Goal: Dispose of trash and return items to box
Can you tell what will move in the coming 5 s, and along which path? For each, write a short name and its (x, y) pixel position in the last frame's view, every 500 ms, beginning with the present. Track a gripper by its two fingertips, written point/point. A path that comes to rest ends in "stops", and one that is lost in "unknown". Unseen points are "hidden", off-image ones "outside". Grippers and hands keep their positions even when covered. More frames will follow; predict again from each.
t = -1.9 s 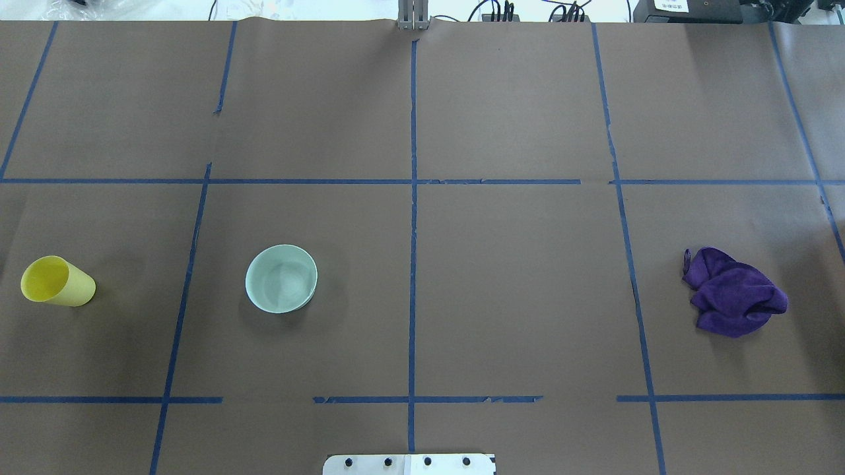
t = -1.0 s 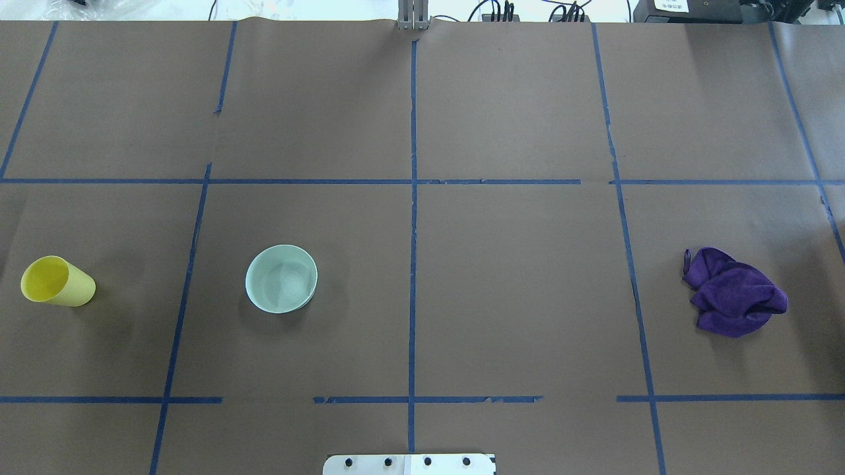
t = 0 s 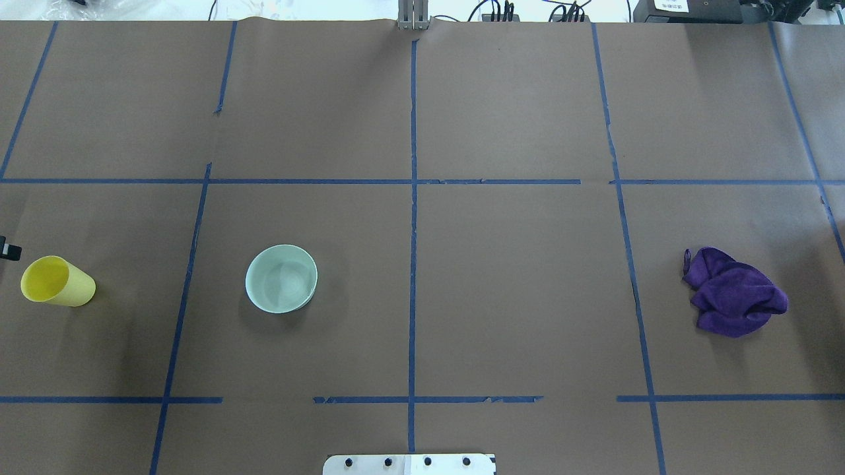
yellow cup: (58, 281) (58, 281) (58, 281) (58, 281) (46, 263) (9, 220) hidden hidden hidden hidden hidden
left gripper: (21, 253)/(4, 249) (41, 268)/(24, 265) (56, 277)/(39, 275) (54, 278)/(46, 277) (36, 263)/(31, 263) outside outside outside outside outside outside
right gripper: outside outside outside outside outside outside outside (818, 220)/(832, 218) (771, 261)/(790, 258) (742, 298)/(765, 296) (740, 310)/(759, 309)

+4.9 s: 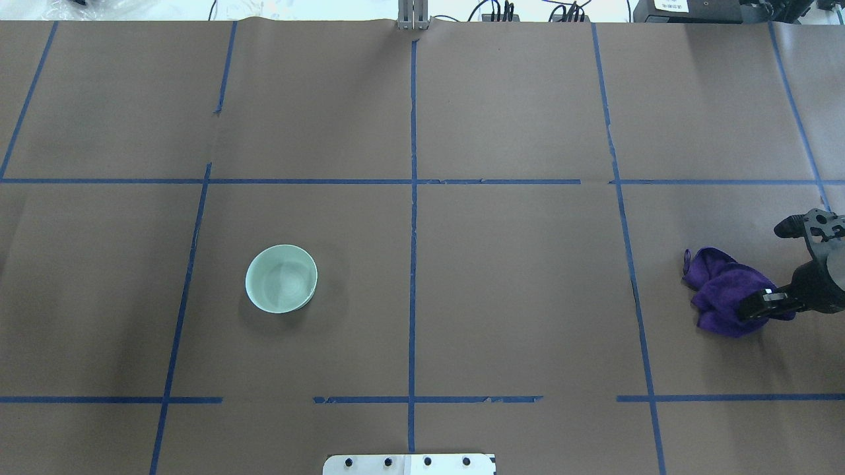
purple cloth: (735, 293) (734, 291) (744, 271) (760, 245) (788, 205) (814, 167) (823, 157) hidden hidden hidden hidden
left gripper: outside outside outside outside outside outside outside outside outside (57, 156)/(40, 153) (124, 171)/(106, 169)
right gripper: (738, 311)/(759, 310) (749, 305)/(757, 306) (770, 275)/(776, 277) (786, 251)/(792, 253) outside outside outside outside outside outside outside

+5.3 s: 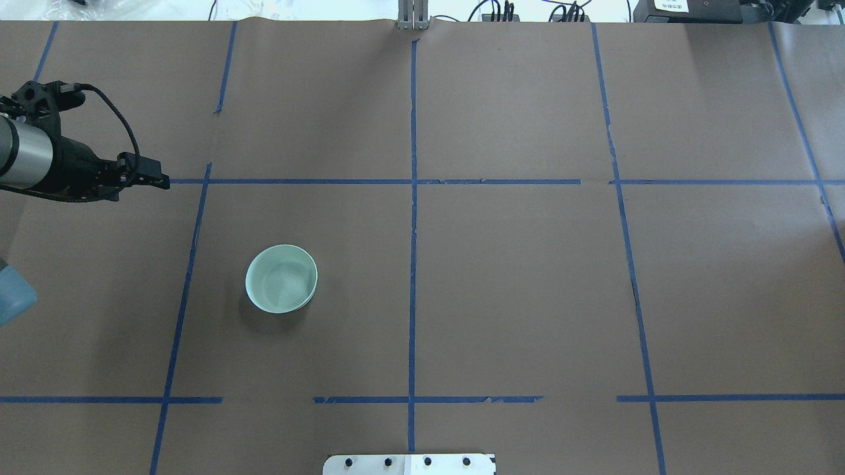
pale green bowl: (281, 278) (281, 278) (281, 278) (281, 278) (289, 278) (276, 249) (248, 205) hidden hidden hidden hidden
left gripper: (169, 182)/(150, 179) (216, 207)/(196, 205) (247, 237)/(227, 235) (274, 269)/(254, 268) (282, 275)/(271, 276) (264, 247)/(257, 249) (230, 202)/(224, 204) outside outside outside outside

